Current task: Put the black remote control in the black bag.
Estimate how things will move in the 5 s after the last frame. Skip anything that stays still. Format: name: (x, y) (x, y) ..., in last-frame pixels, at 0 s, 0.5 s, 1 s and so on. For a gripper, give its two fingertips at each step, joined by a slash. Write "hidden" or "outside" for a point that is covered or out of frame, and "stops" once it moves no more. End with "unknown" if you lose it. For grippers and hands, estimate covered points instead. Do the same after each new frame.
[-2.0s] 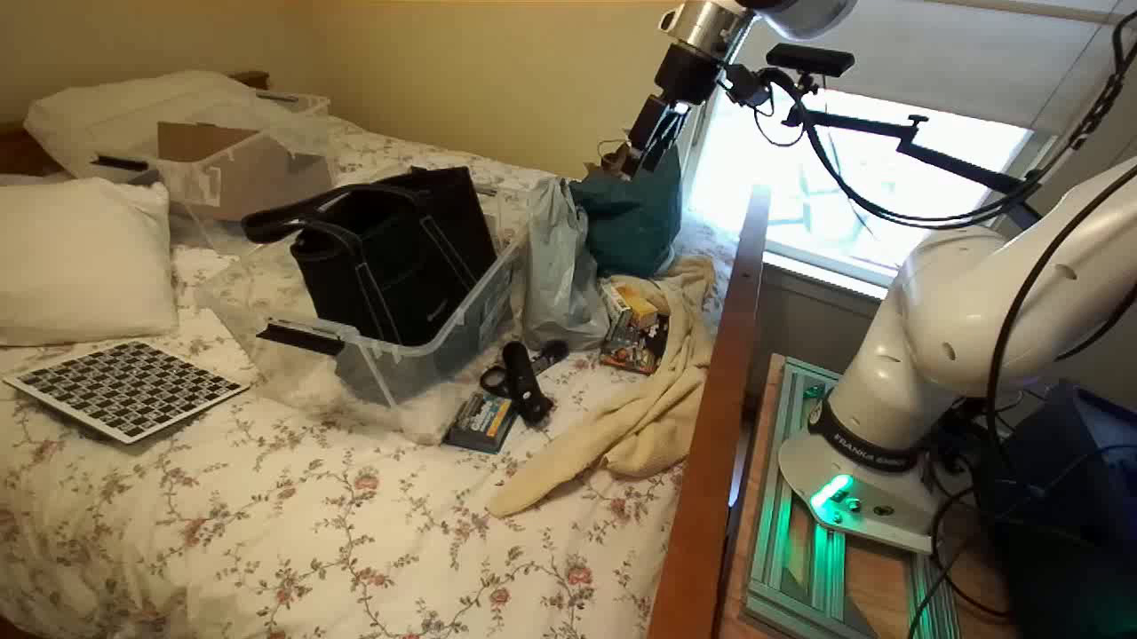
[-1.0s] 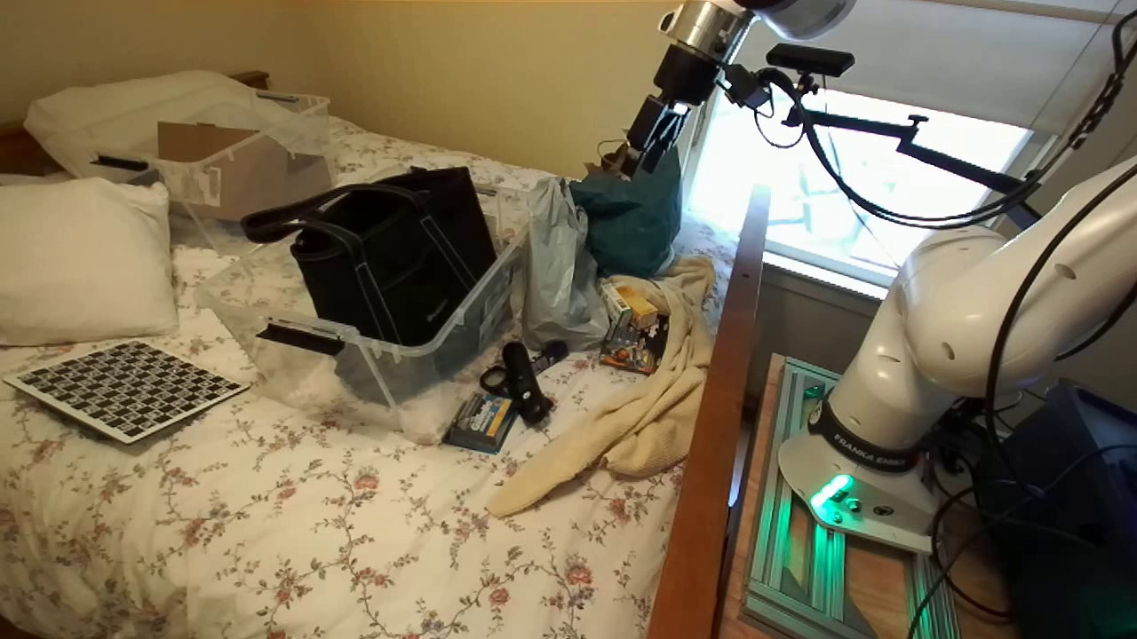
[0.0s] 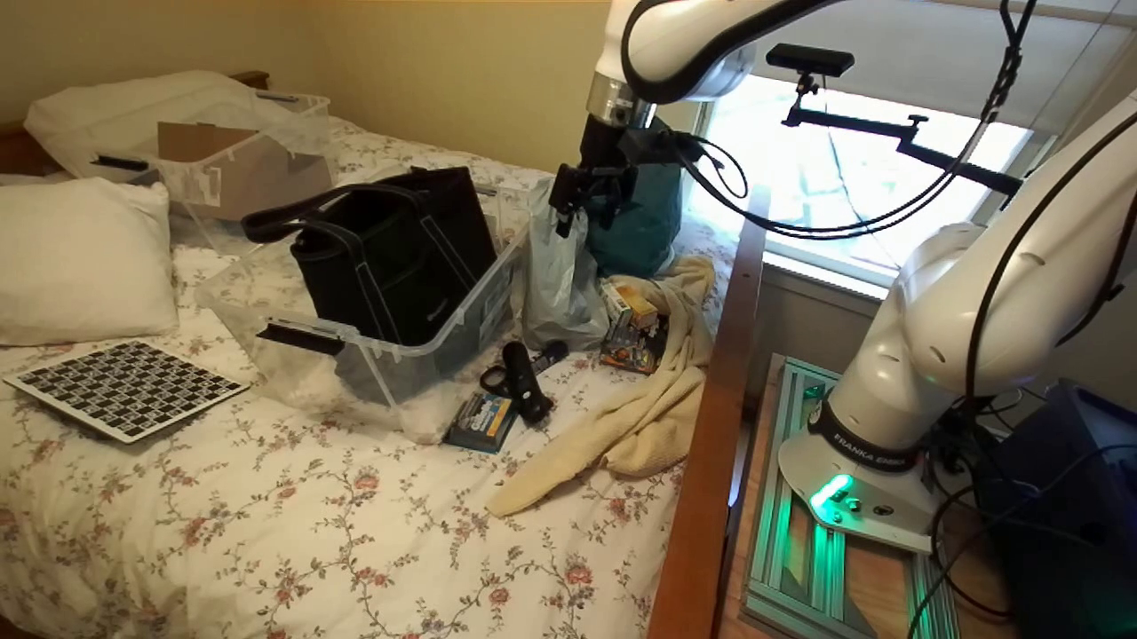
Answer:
gripper: (603, 227)/(564, 234) (587, 230)/(548, 236) (586, 229)/(547, 235) (571, 262)/(534, 268) (570, 296)/(536, 302) (557, 323)/(525, 330) (552, 334)/(521, 341) (554, 344)/(522, 351) (545, 360)/(512, 365) (543, 375)/(509, 380) (534, 385)/(511, 389)

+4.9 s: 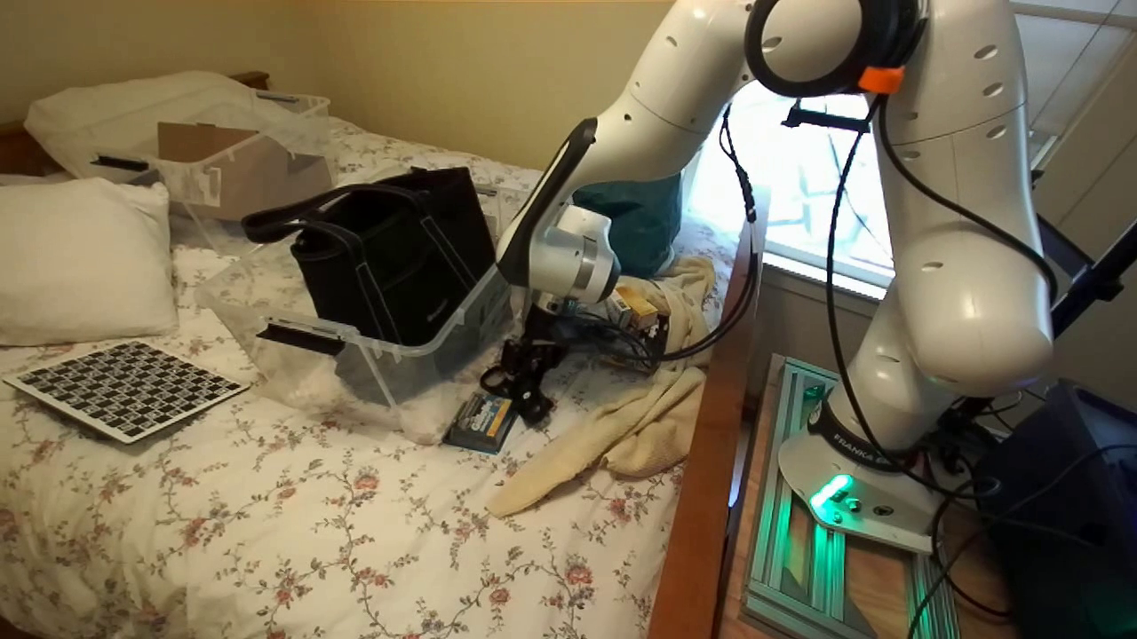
black remote control: (524, 382) (521, 380) (521, 375) (527, 366) (540, 349) (541, 316) (534, 274) (526, 253) (512, 231) (466, 209) (432, 195)
gripper: (536, 385)/(511, 389) (524, 385)/(513, 387) (522, 383)/(512, 383) (529, 375)/(519, 376) (545, 359)/(535, 361) (542, 323)/(532, 324) (533, 280)/(523, 282) (528, 261)/(519, 263) (513, 239)/(504, 242) (466, 220)/(457, 222) (438, 208)/(430, 212)

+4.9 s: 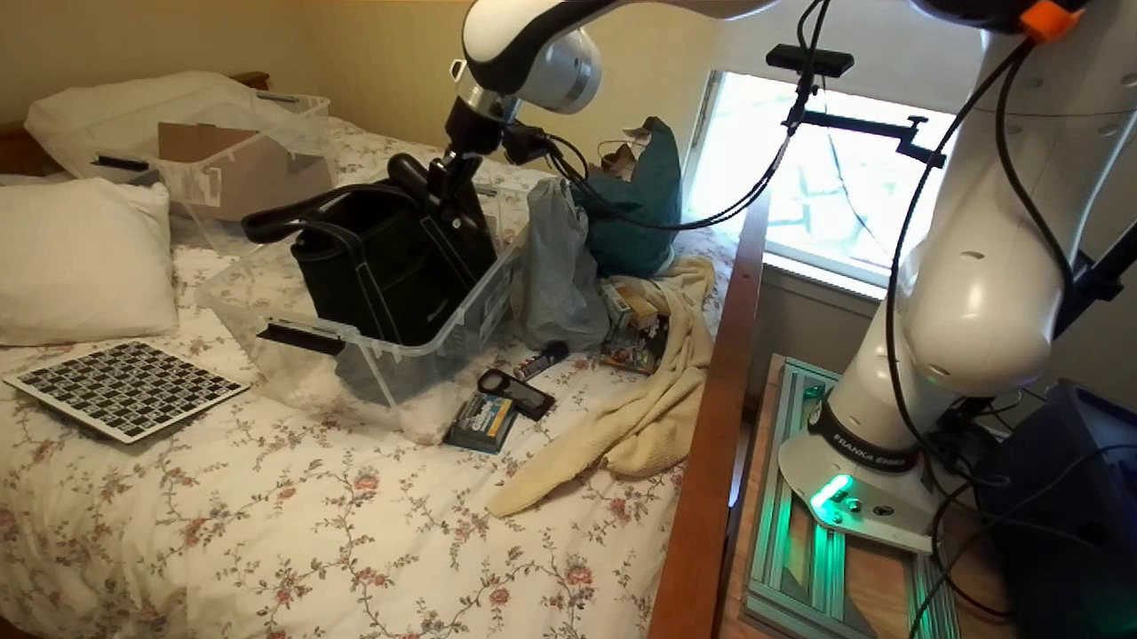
black remote control: (435, 197) (407, 181) (376, 174) (364, 177) (365, 185) (364, 194) (362, 202) (366, 211) stops
gripper: (441, 210)/(433, 214) (416, 192)/(410, 199) (383, 184)/(380, 193) (371, 182)/(372, 193) (373, 187)/(377, 198) (362, 187)/(371, 199) (354, 193)/(363, 205) (342, 178)/(366, 207) (338, 159)/(369, 199) (353, 164)/(381, 201) (373, 178)/(394, 211)

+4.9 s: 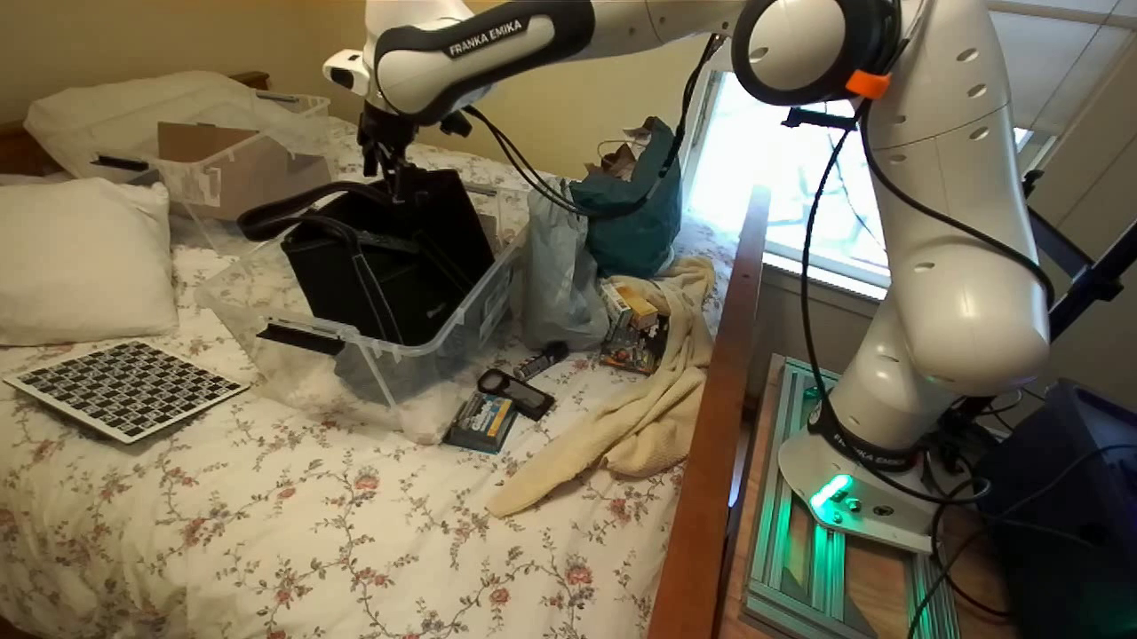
black remote control: (368, 215) (368, 215) (368, 218) (366, 222) (359, 214) (347, 196) (332, 193) (334, 210) (338, 228) (345, 239) (355, 247)
gripper: (371, 174)/(393, 208) (376, 206)/(397, 238) (365, 218)/(387, 249) (362, 230)/(377, 250) (359, 223)/(373, 240) (333, 174)/(348, 195) (318, 176)/(333, 197) (320, 193)/(335, 213) (326, 211)/(340, 231) (330, 203)/(345, 228) (332, 184)/(346, 222)

